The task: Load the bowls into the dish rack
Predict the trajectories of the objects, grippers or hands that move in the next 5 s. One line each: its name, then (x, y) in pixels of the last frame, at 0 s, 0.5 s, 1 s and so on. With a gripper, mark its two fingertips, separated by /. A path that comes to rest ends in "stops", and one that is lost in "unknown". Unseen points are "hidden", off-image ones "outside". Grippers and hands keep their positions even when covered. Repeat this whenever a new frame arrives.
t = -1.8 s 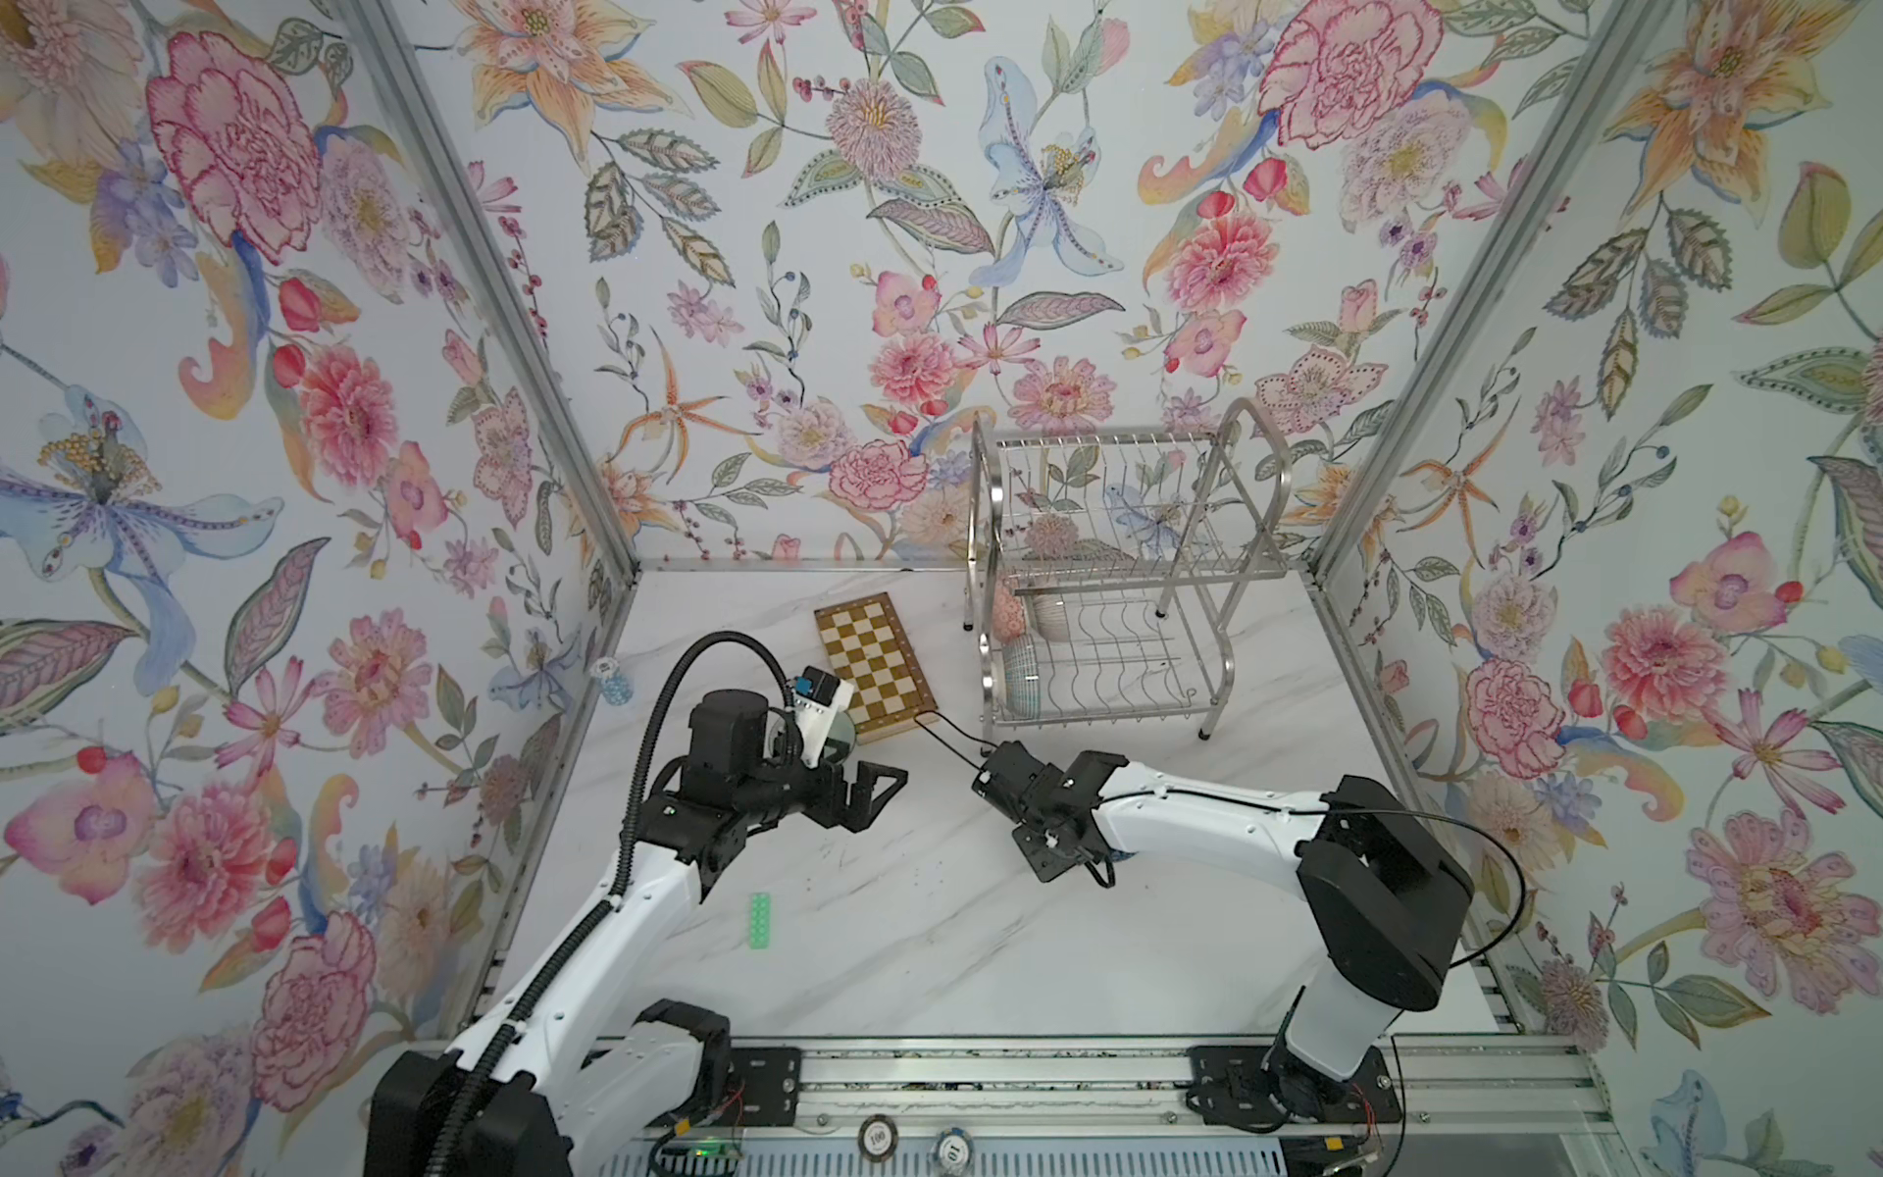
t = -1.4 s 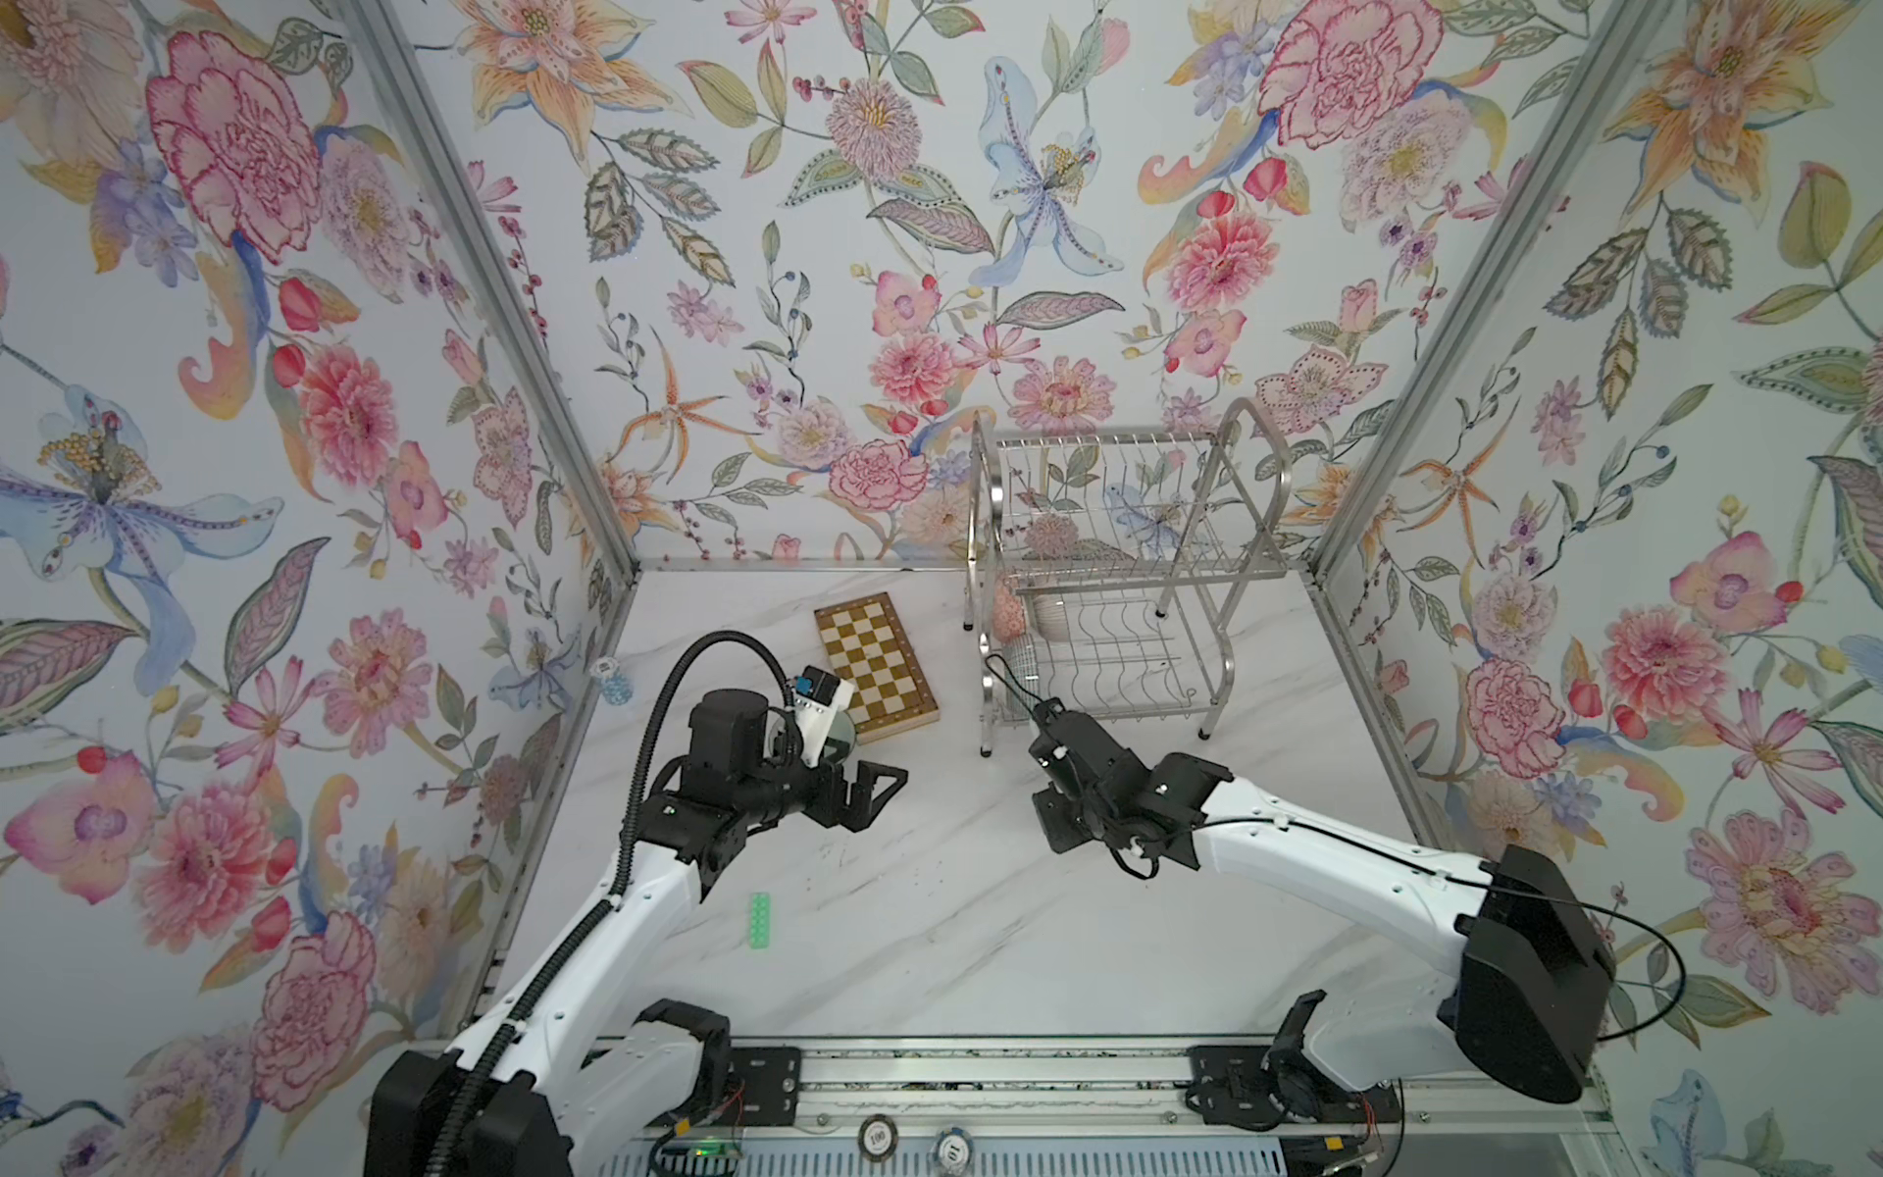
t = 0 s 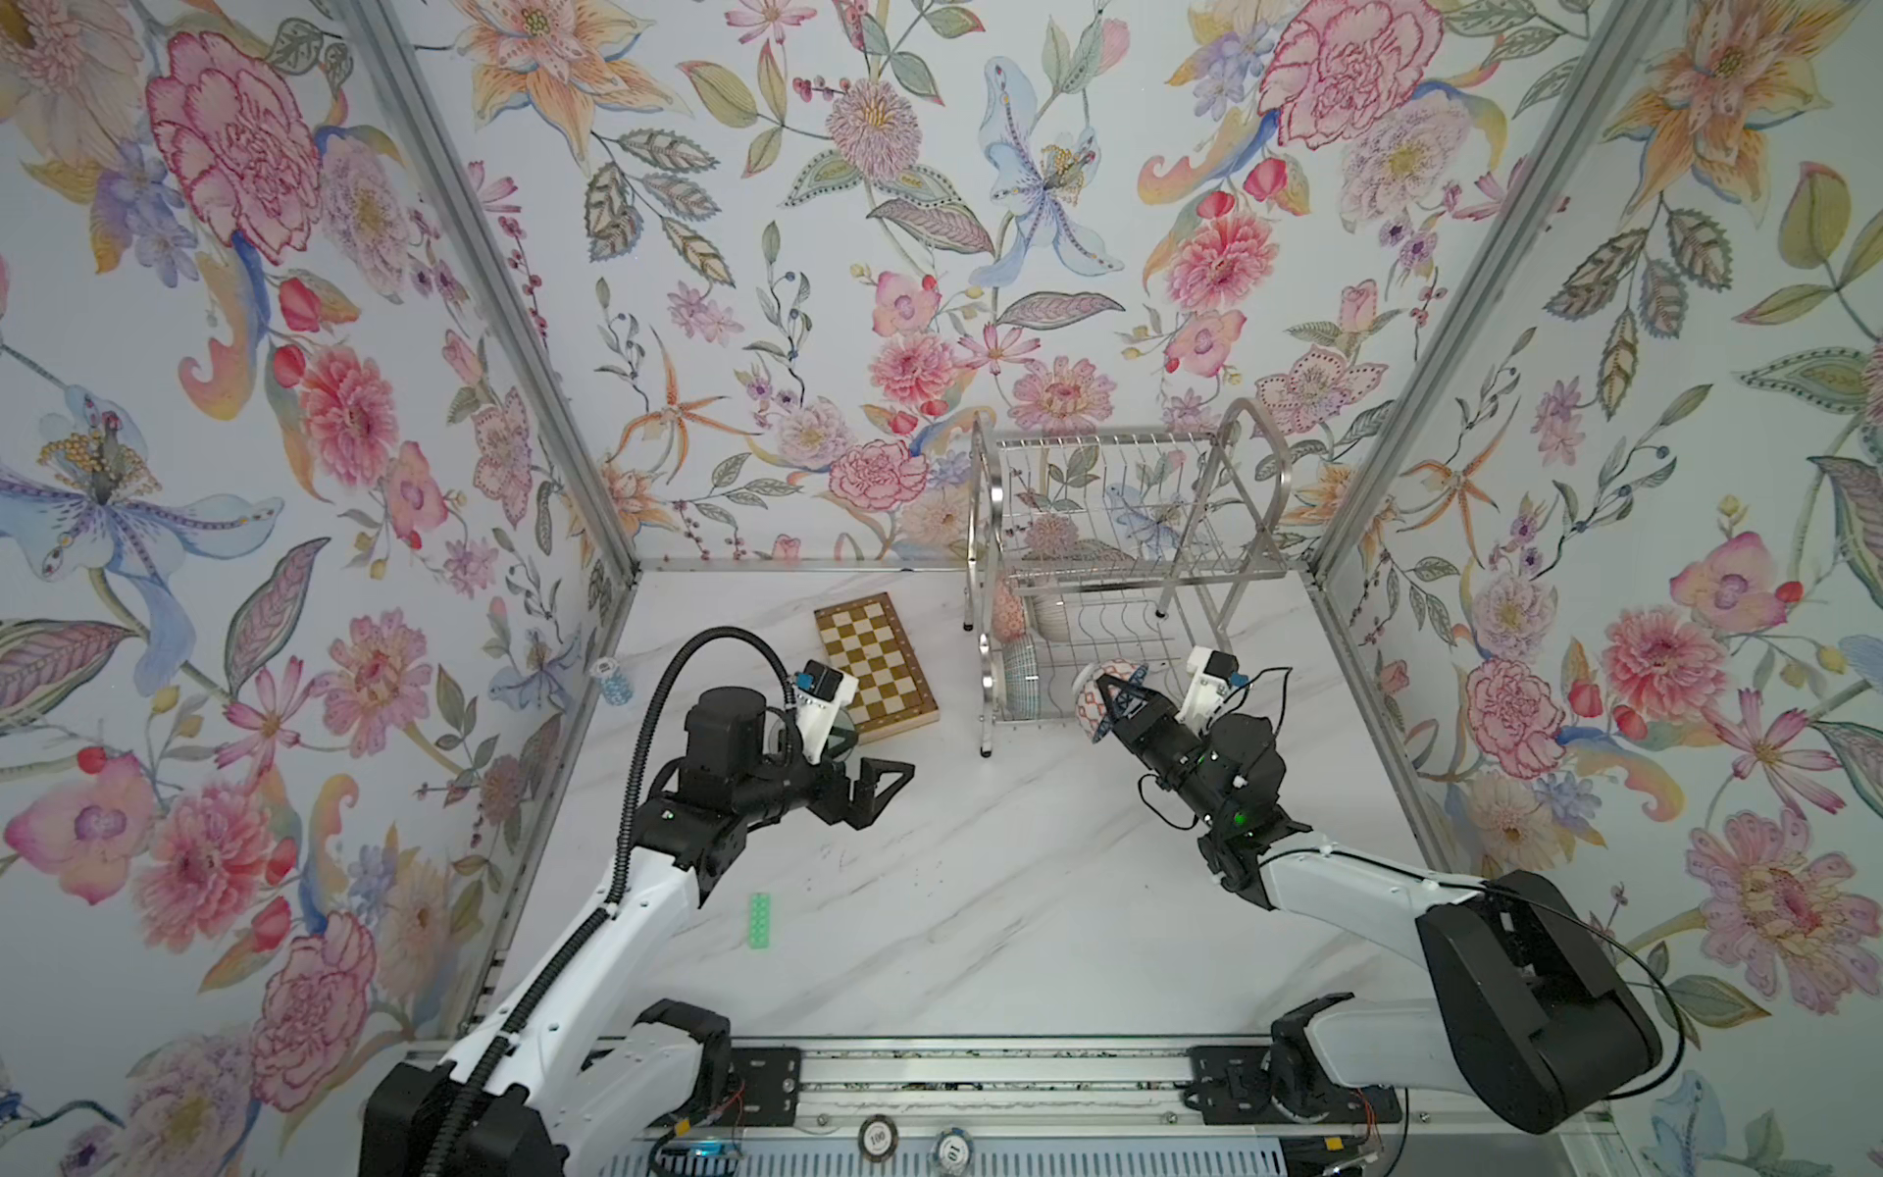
red and white patterned bowl: (1109, 700) (1096, 684) (1084, 668) stops
robot's right gripper: (1102, 679)/(1103, 680) (1097, 657)/(1098, 659) (1083, 639)/(1083, 640) (1079, 643)/(1079, 644) (1080, 640)/(1080, 641) (1074, 645)/(1074, 646) (1070, 642)/(1070, 643) (1065, 647)/(1065, 648) (1062, 654)/(1062, 655) stops

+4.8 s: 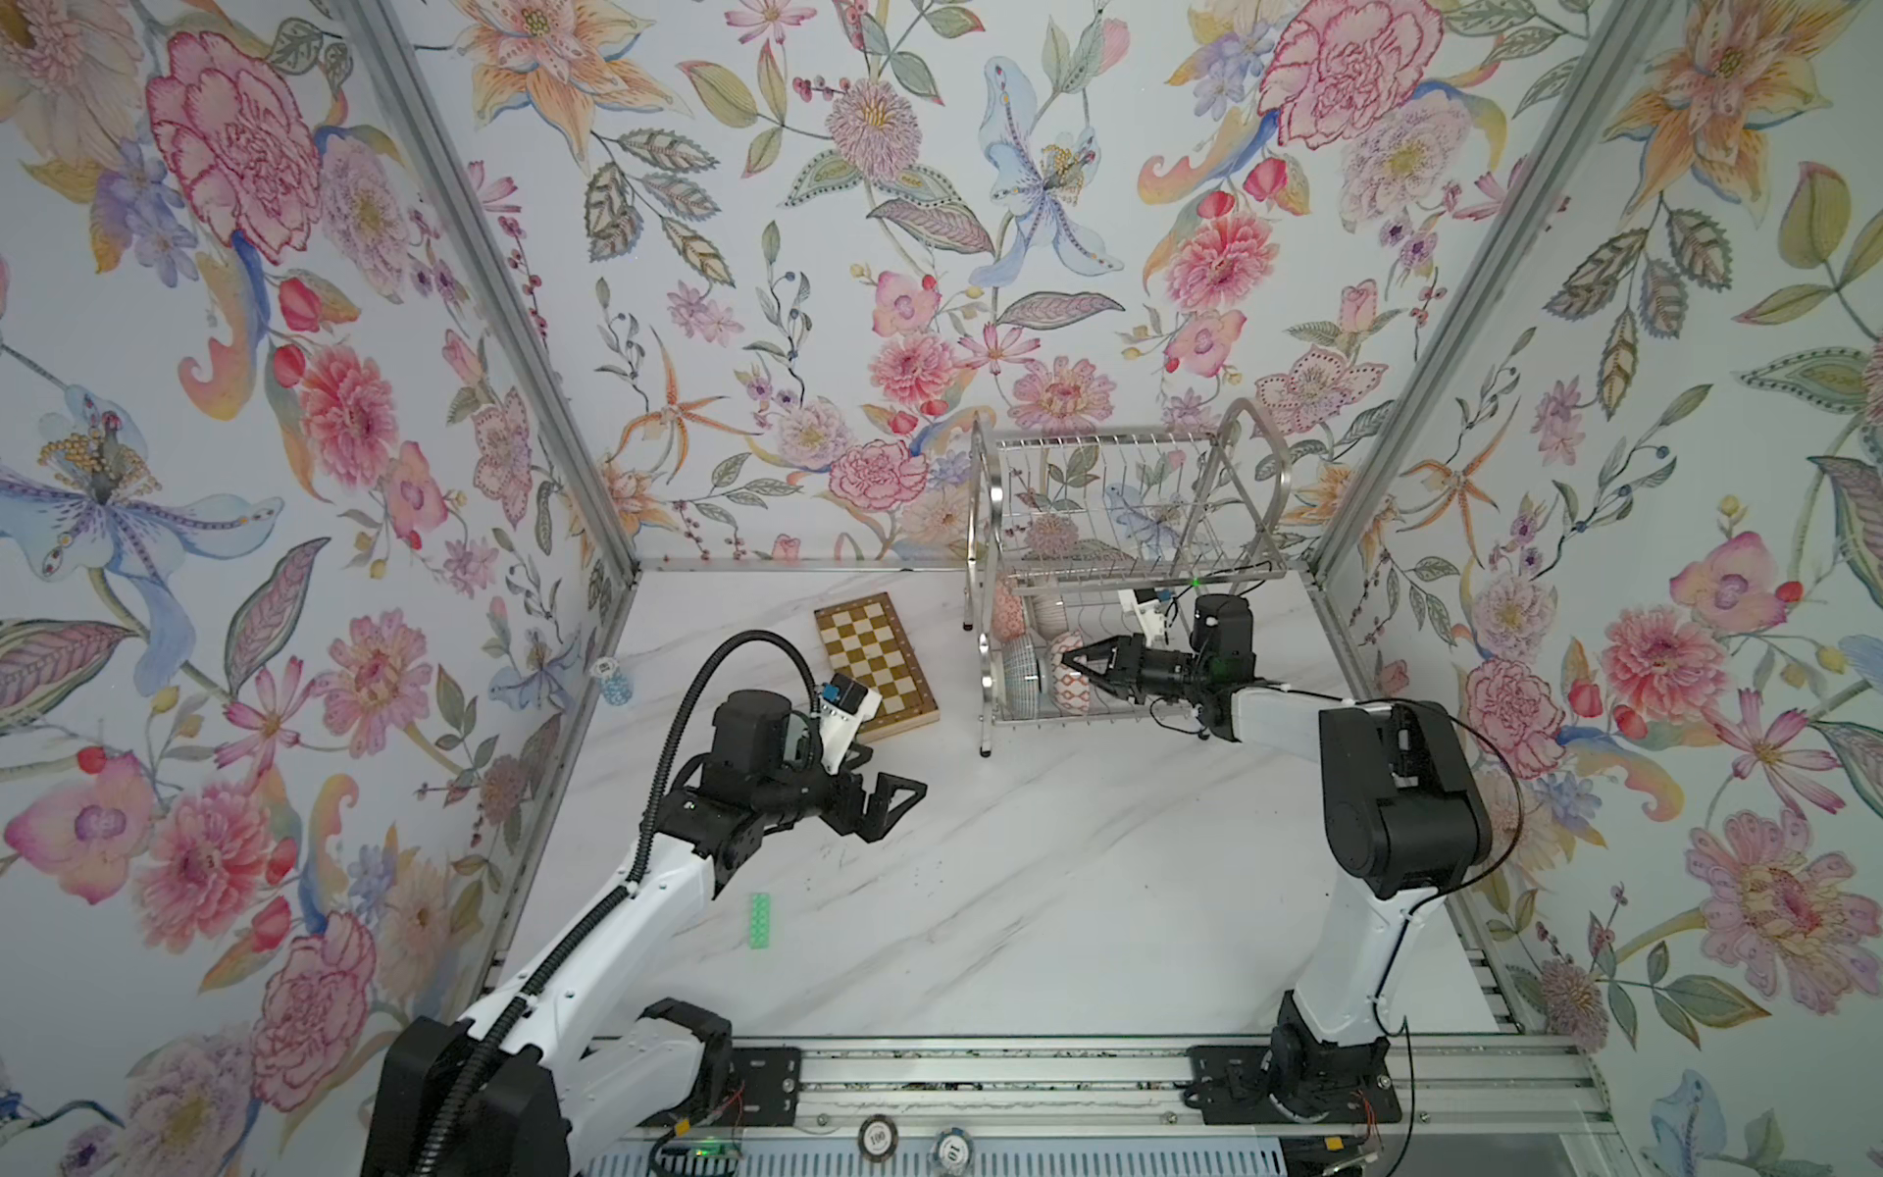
pale green bowl: (812, 736) (812, 736) (812, 736) (812, 736) (812, 736) (812, 736) (813, 736) (817, 736) (825, 744) (848, 780) (946, 822)
robot's left gripper: (873, 755)/(925, 791) (859, 753)/(915, 786) (811, 741)/(881, 760) (775, 719)/(851, 714) (754, 746)/(812, 735) (761, 759)/(805, 751) (764, 766)/(798, 759) (772, 762)/(790, 758) (783, 748)/(790, 746) (784, 779)/(791, 778) (917, 812)/(924, 814)
robot's right gripper: (1063, 658)/(1067, 663) (1068, 649)/(1076, 658) (1076, 652)/(1093, 659) (1100, 686)/(1127, 688) (1098, 724)/(1129, 717) (1074, 738)/(1107, 724) (1074, 738)/(1107, 724) (1065, 744)/(1099, 730) (1065, 745)/(1099, 730) (1074, 740)/(1110, 730) (1140, 708)/(1178, 712)

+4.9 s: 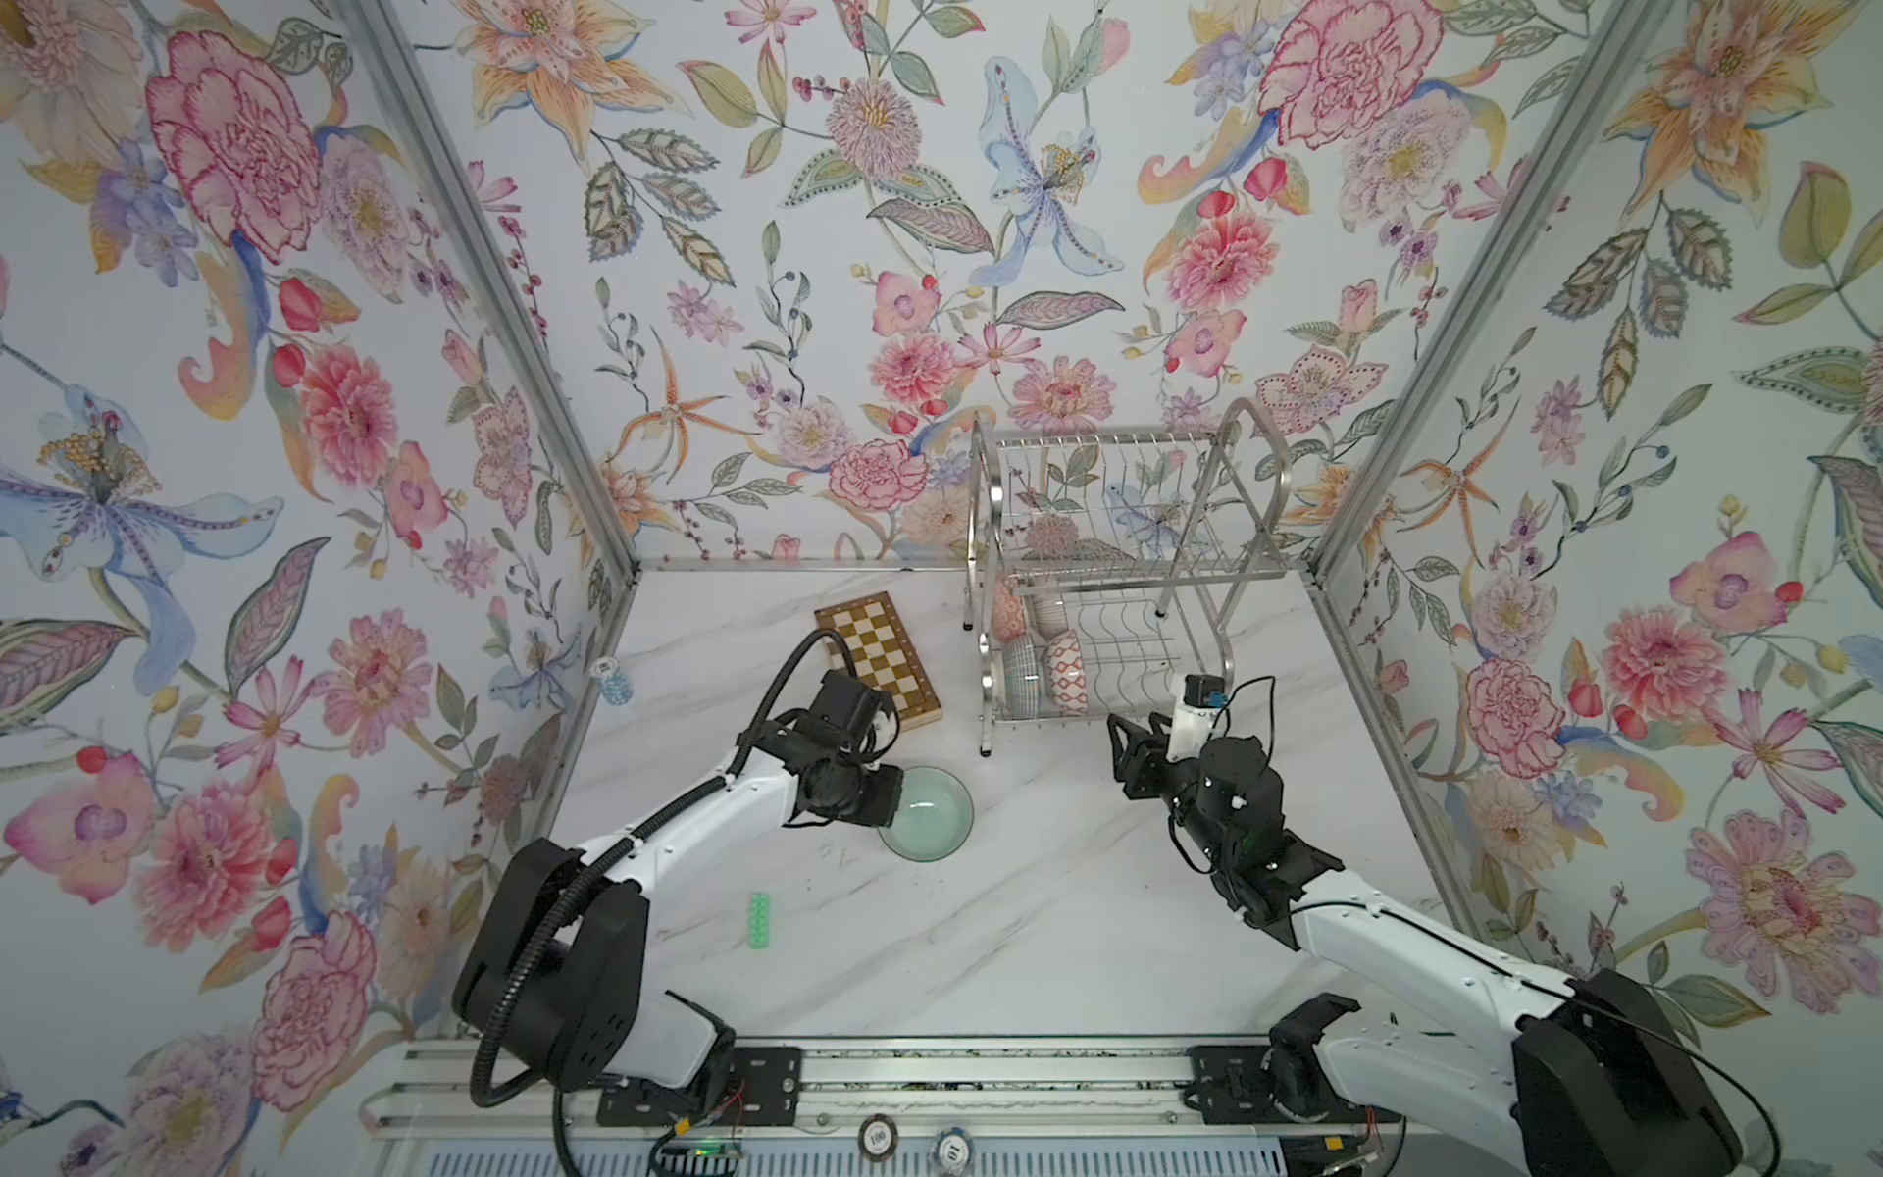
pale green bowl: (924, 812) (1001, 845) (1027, 850) stops
robot's left gripper: (886, 804)/(892, 805) (970, 830)/(976, 833) (992, 827)/(1004, 834) (975, 780)/(1020, 811) (902, 731)/(967, 763) (824, 719)/(893, 730) (786, 711)/(858, 711) (753, 706)/(829, 702) (724, 699)/(804, 691) (704, 698)/(785, 684) (687, 696)/(769, 679)
robot's right gripper: (1111, 718)/(1149, 717) (1172, 710)/(1210, 720) (1173, 729)/(1213, 739) (1147, 721)/(1203, 729) (1076, 721)/(1134, 712) (1010, 750)/(1062, 723) (988, 795)/(1034, 759) (971, 835)/(1018, 801) (965, 864)/(1011, 836) (966, 879)/(1006, 852) (976, 873)/(999, 857)

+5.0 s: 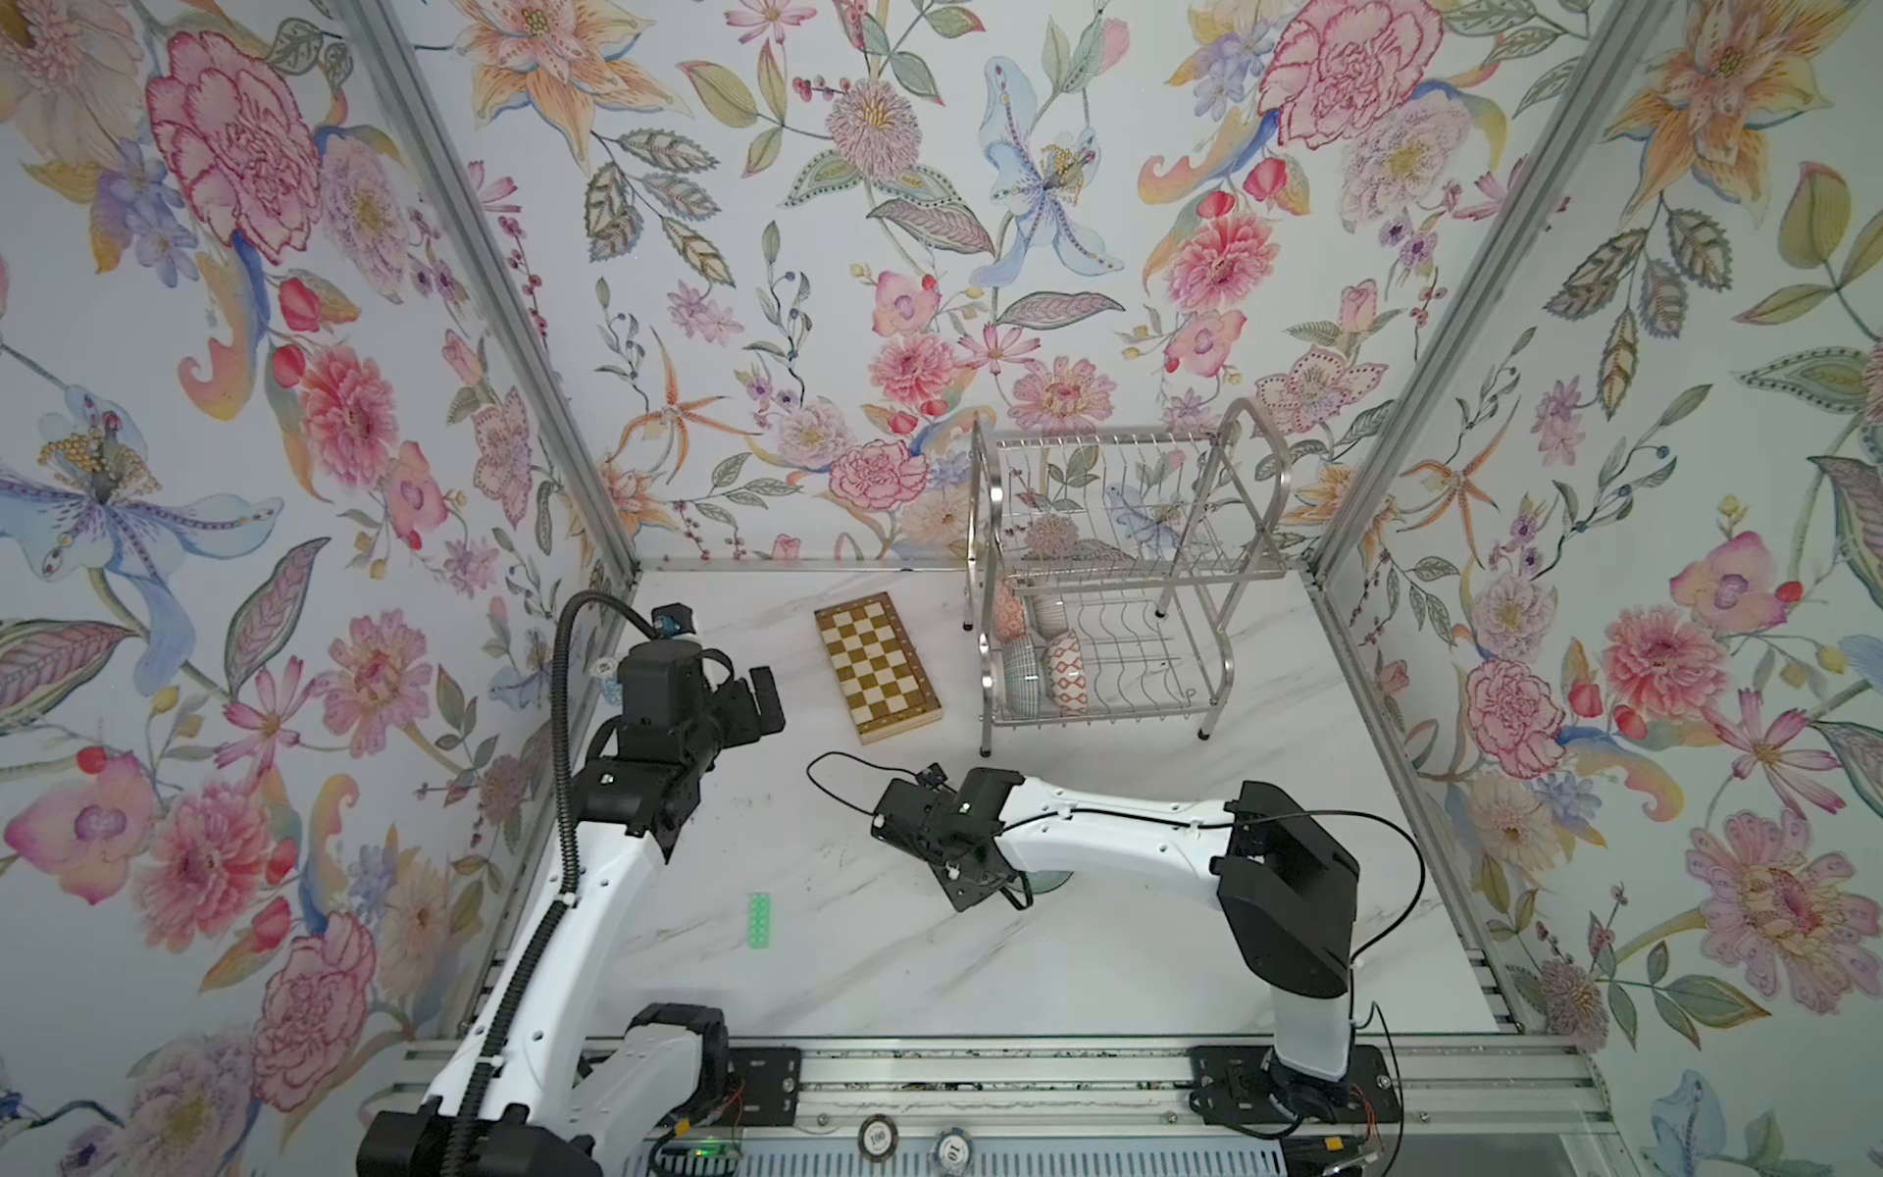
pale green bowl: (1030, 847) (1030, 847) (1030, 847) (1030, 847) (1030, 846) (1030, 839) hidden hidden (1161, 739) (1156, 724) (1148, 709)
robot's left gripper: (686, 696)/(768, 679) (687, 696)/(768, 678) (688, 696)/(769, 678) (693, 698)/(774, 680) (705, 696)/(784, 680) (721, 697)/(797, 684) (757, 704)/(826, 699) (788, 702)/(853, 707) (800, 705)/(864, 715) (824, 706)/(882, 722) (833, 708)/(889, 725)
robot's right gripper: (977, 873)/(998, 858) (981, 877)/(998, 865) (984, 881)/(998, 872) (989, 877)/(995, 873) (991, 873)/(995, 870) (988, 859)/(992, 856) (999, 814)/(1003, 812) (1066, 758)/(1070, 758) (1123, 730)/(1126, 731) (1140, 703)/(1142, 705) (1138, 689)/(1140, 691)

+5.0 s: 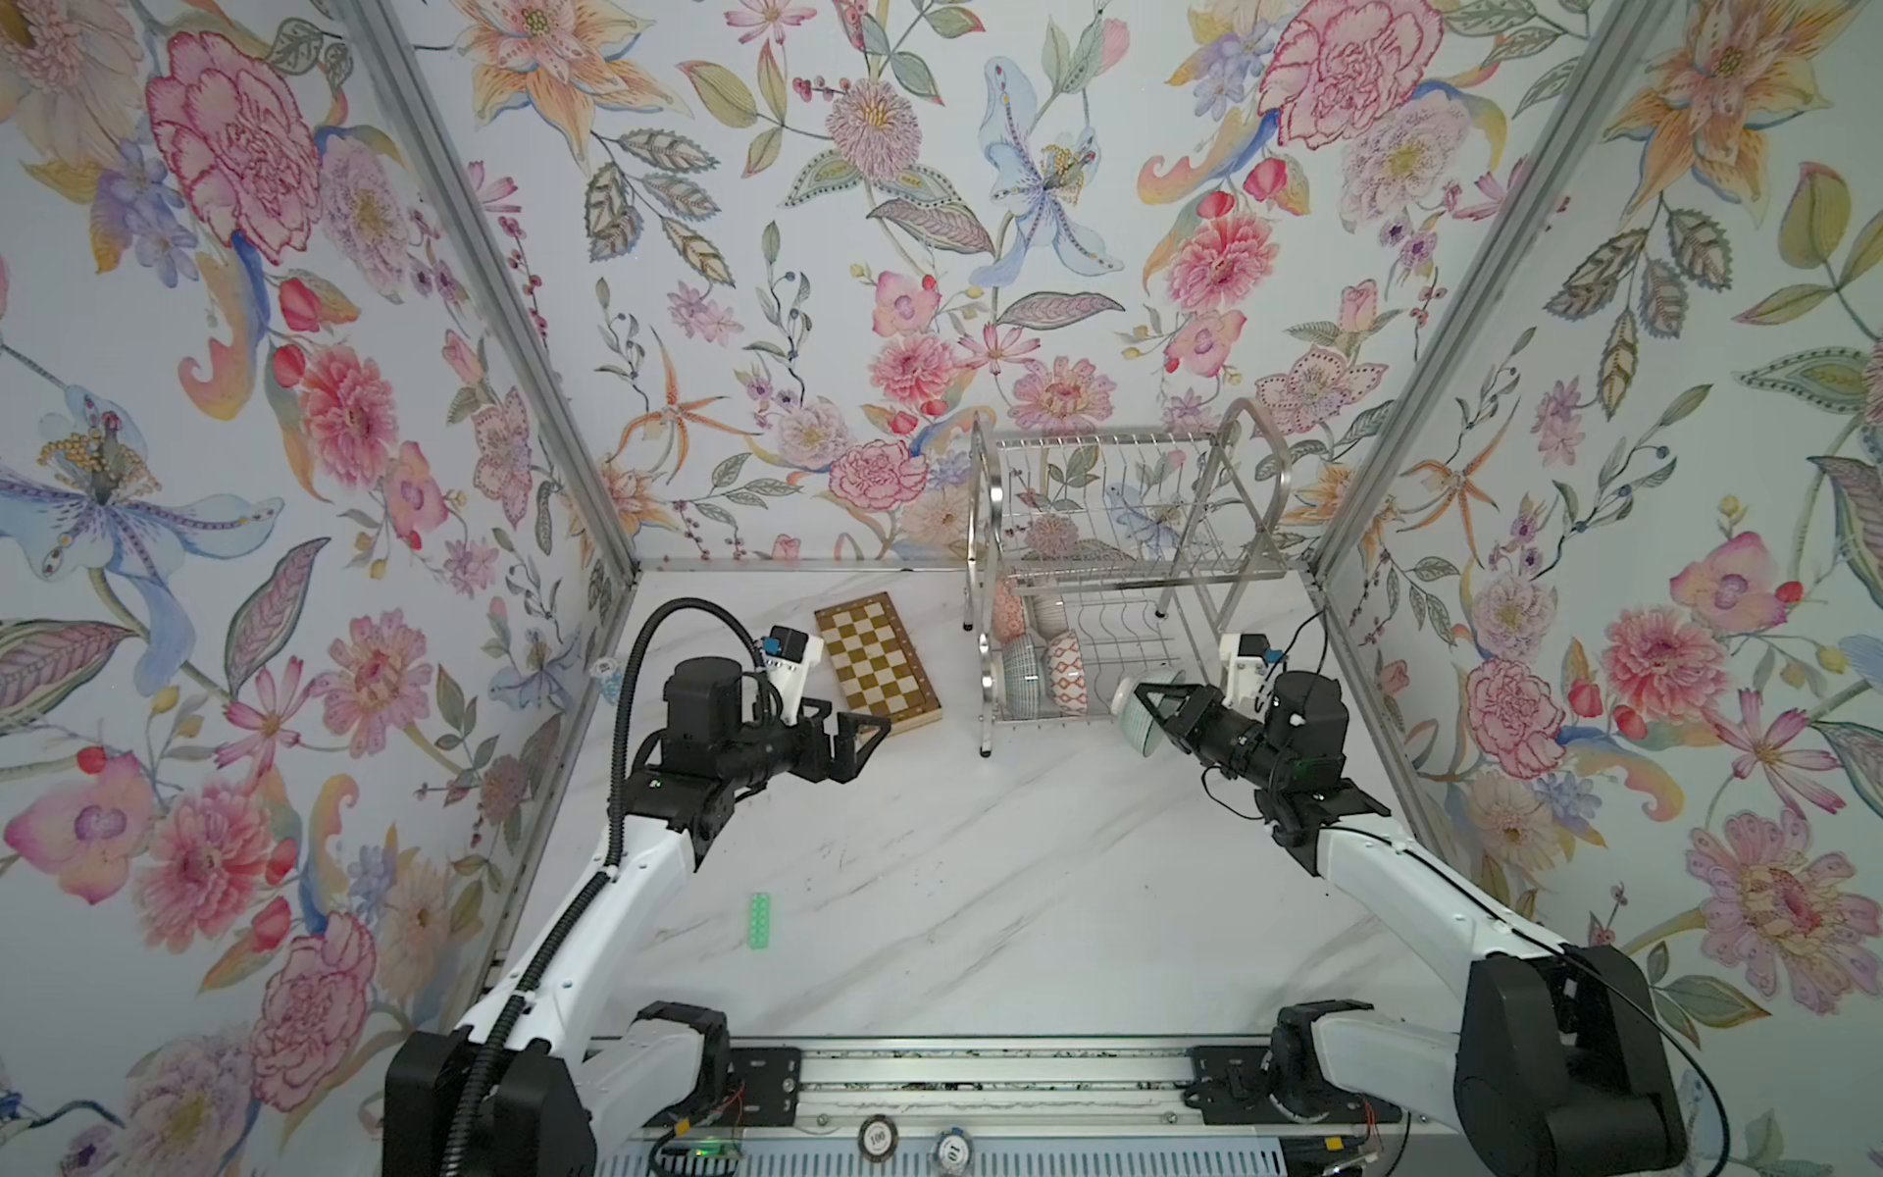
pale green bowl: (1148, 709) (1133, 694) (1125, 690) (1118, 680) stops
robot's left gripper: (833, 708)/(889, 725) (846, 709)/(900, 733) (852, 710)/(905, 737) (856, 711)/(908, 740) (859, 714)/(911, 745) (861, 718)/(913, 749) (863, 719)/(914, 752) (866, 723)/(917, 756) stops
robot's right gripper: (1138, 689)/(1140, 691) (1130, 675)/(1131, 677) (1124, 669)/(1125, 670) (1119, 659)/(1120, 661) (1117, 644)/(1118, 646) (1110, 651)/(1111, 652) stops

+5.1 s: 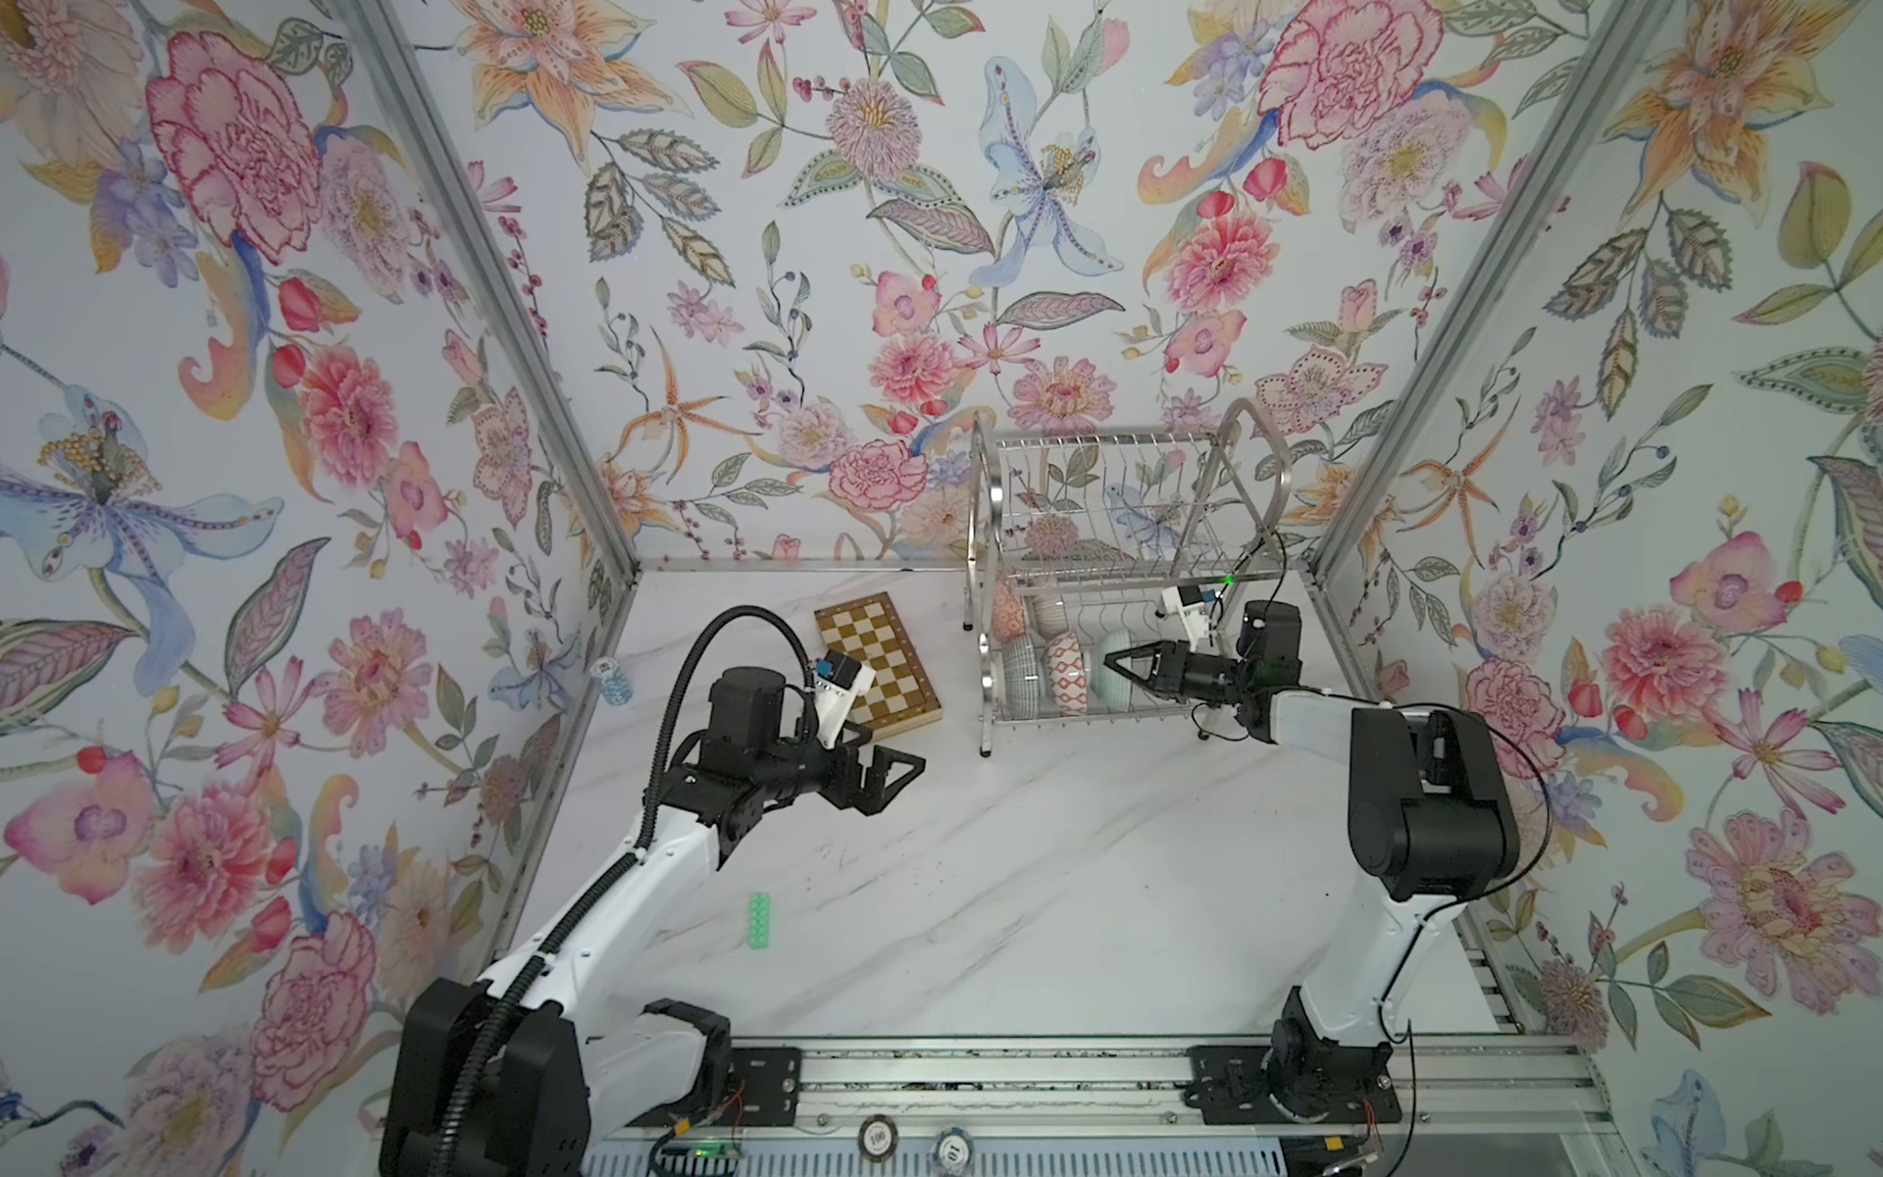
robot's left gripper: (873, 735)/(923, 766) (873, 736)/(923, 767) (865, 735)/(918, 765) (843, 718)/(904, 749) (792, 699)/(865, 724) (709, 704)/(793, 707) (627, 752)/(706, 723) (652, 736)/(726, 717) (684, 725)/(759, 718) (670, 723)/(746, 711) (670, 720)/(747, 708)
robot's right gripper: (1106, 660)/(1107, 661) (1100, 657)/(1107, 662) (1104, 652)/(1119, 660) (1121, 664)/(1150, 673) (1159, 670)/(1218, 679) (1229, 700)/(1306, 722) (1253, 740)/(1333, 766) (1237, 742)/(1314, 762) (1235, 735)/(1310, 752) (1250, 716)/(1324, 738) (1250, 716)/(1324, 738)

